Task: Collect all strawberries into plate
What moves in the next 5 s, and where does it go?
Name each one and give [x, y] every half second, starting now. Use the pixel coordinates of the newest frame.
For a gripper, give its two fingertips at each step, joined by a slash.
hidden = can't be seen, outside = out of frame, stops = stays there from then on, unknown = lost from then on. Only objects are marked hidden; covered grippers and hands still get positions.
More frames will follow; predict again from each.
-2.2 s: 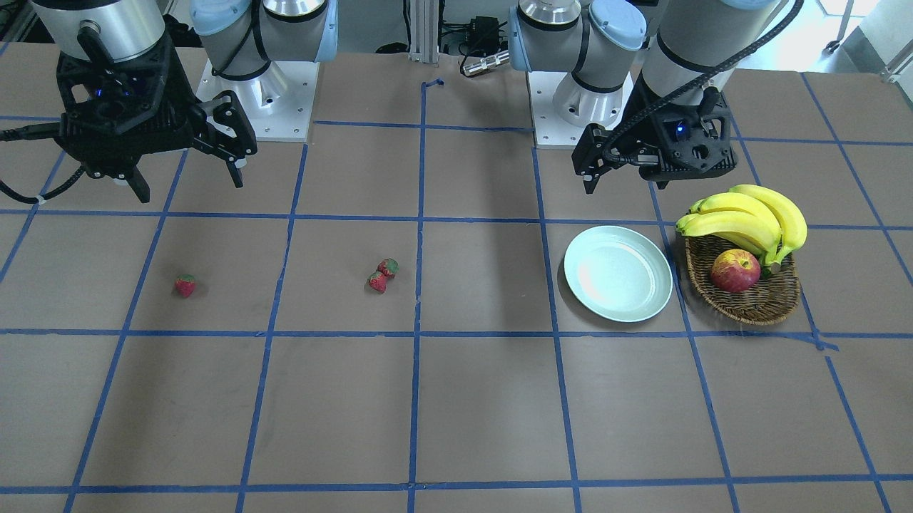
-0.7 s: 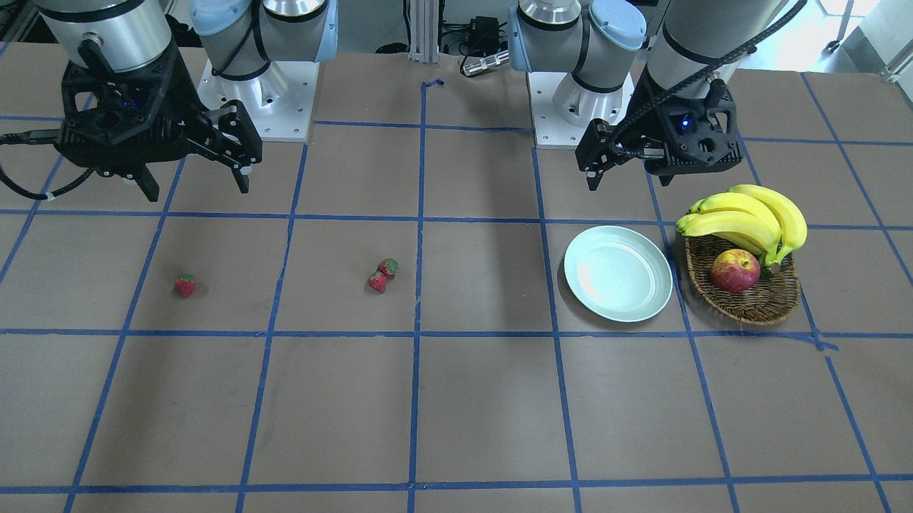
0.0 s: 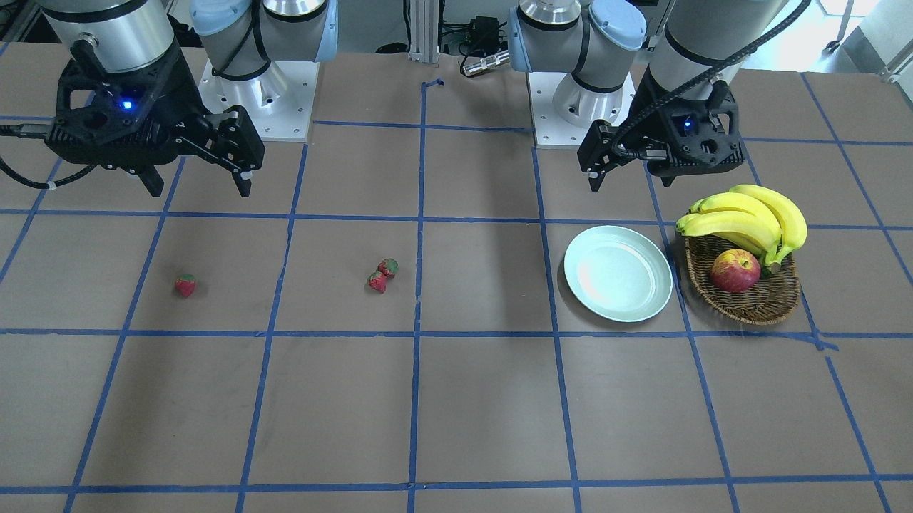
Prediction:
robot's right gripper: [244, 192]/[164, 192] [279, 202]/[205, 196] [372, 266]/[317, 256] [400, 286]/[352, 276] [399, 287]/[353, 276] [391, 287]/[355, 279] [385, 291]/[369, 287] [447, 280]/[430, 278] [474, 278]/[458, 276] [480, 278]/[449, 275] [435, 285]/[387, 278]

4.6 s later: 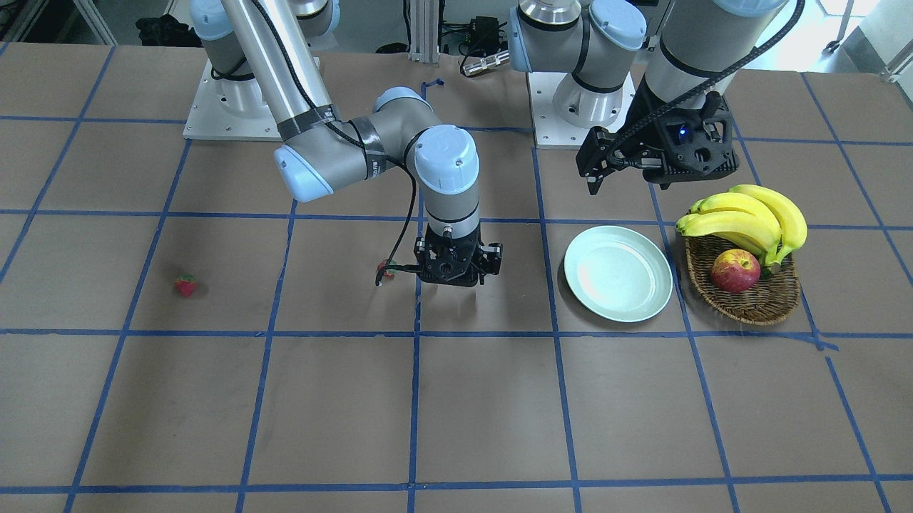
red strawberry: [387, 271] hidden hidden hidden hidden [408, 274] [447, 274] [486, 274] [491, 277] stops
robot's right gripper: [478, 280]/[444, 276] [428, 286]/[380, 278] [398, 273]/[351, 266] [398, 267]/[357, 261] [391, 270]/[374, 268] [428, 268]/[412, 265] [476, 263]/[461, 258] [507, 270]/[492, 265] [507, 277]/[487, 269] [476, 288]/[428, 274] [320, 290]/[264, 276]

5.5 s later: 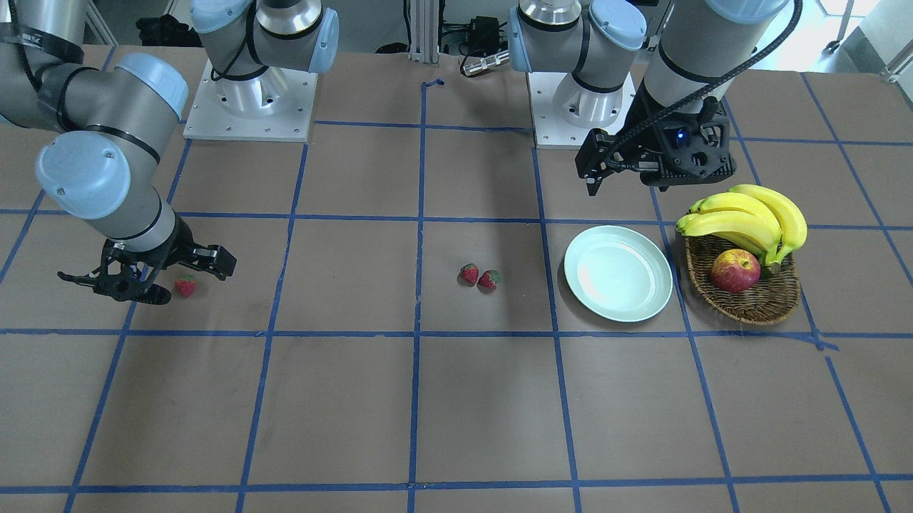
red strawberry: [184, 285] [184, 285] [184, 285] [184, 285] [212, 284] [253, 282] [293, 279] hidden hidden hidden hidden
robot's right gripper: [224, 276]/[170, 266] [218, 282]/[167, 278] [208, 283]/[156, 283] [207, 284]/[164, 286] [201, 285]/[176, 286] [199, 286]/[180, 287] [293, 282]/[275, 280] [411, 271]/[395, 268] [449, 278]/[433, 275] [447, 276]/[431, 274] [455, 275]/[423, 270]

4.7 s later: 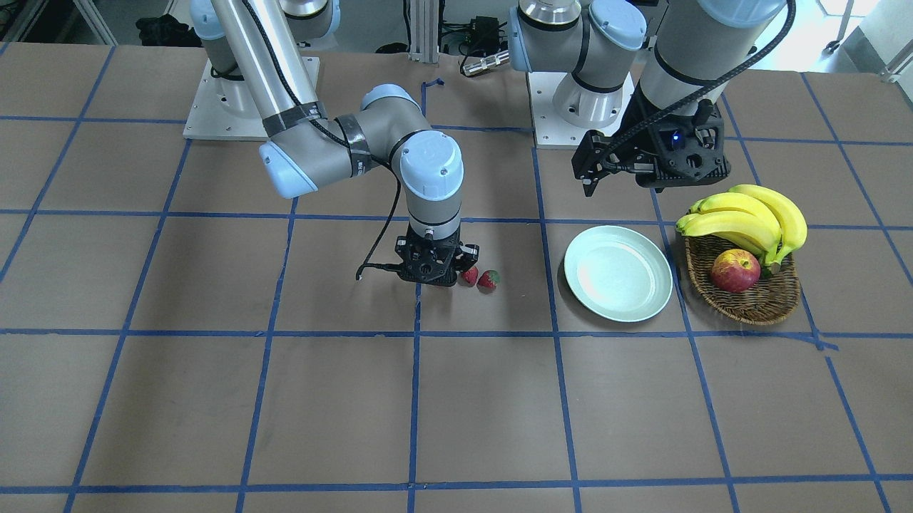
red strawberry: [488, 281] [488, 281] [488, 281] [488, 281] [488, 281] [488, 281] [488, 281] [485, 282] [481, 285] [477, 289] [474, 294]
robot's left gripper: [650, 189]/[587, 193] [638, 195]/[575, 198] [615, 196]/[551, 196] [538, 213]/[479, 205] [517, 229]/[465, 216] [509, 247]/[464, 230] [501, 263]/[458, 243] [499, 274]/[457, 253] [490, 276]/[462, 261] [477, 275]/[476, 275] [488, 279]/[481, 276]
robot's right gripper: [447, 275]/[430, 272] [460, 275]/[414, 269] [374, 281]/[319, 278] [282, 242]/[212, 242] [250, 182]/[167, 188] stops

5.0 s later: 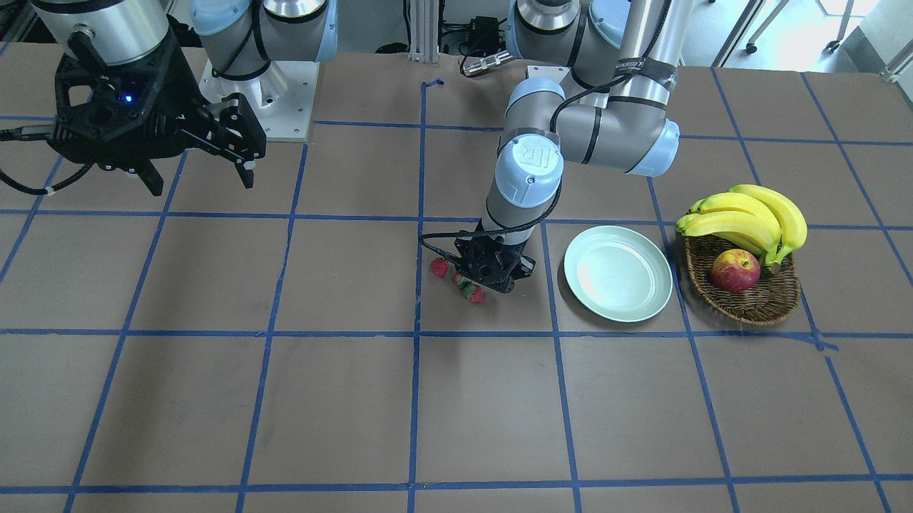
red strawberry: [474, 294] [475, 296] [475, 296] [477, 296] [501, 294] [559, 288] [617, 282] hidden hidden hidden [646, 264]
robot's left gripper: [487, 278]/[481, 276] [509, 284]/[466, 284] [497, 282]/[454, 296] [485, 287]/[460, 297] [485, 297]/[469, 302] [544, 292]/[525, 295] [624, 278]/[606, 278] [644, 270]/[626, 268] [664, 276]/[616, 274] [594, 277]/[544, 276] [513, 275]/[465, 266]

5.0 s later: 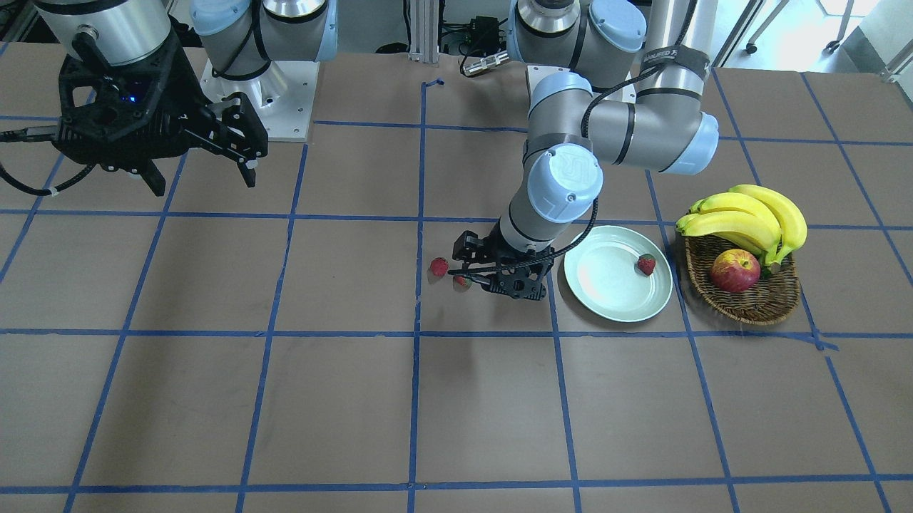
red strawberry: [464, 278] hidden hidden hidden hidden [421, 268] [421, 268] [421, 268] [422, 269] [423, 270] [441, 278]
red strawberry: [438, 266] [438, 266] [438, 264] [431, 261] [422, 259] [413, 256] stops
robot's left gripper: [515, 275]/[467, 266] [488, 274]/[444, 262] [482, 275]/[443, 264] [469, 274]/[453, 270] [463, 274]/[462, 274] [470, 278]/[468, 278] [451, 267]/[423, 265] [450, 258]/[404, 257] [440, 261]/[402, 267] [428, 263]/[410, 267] [430, 270]/[412, 273]

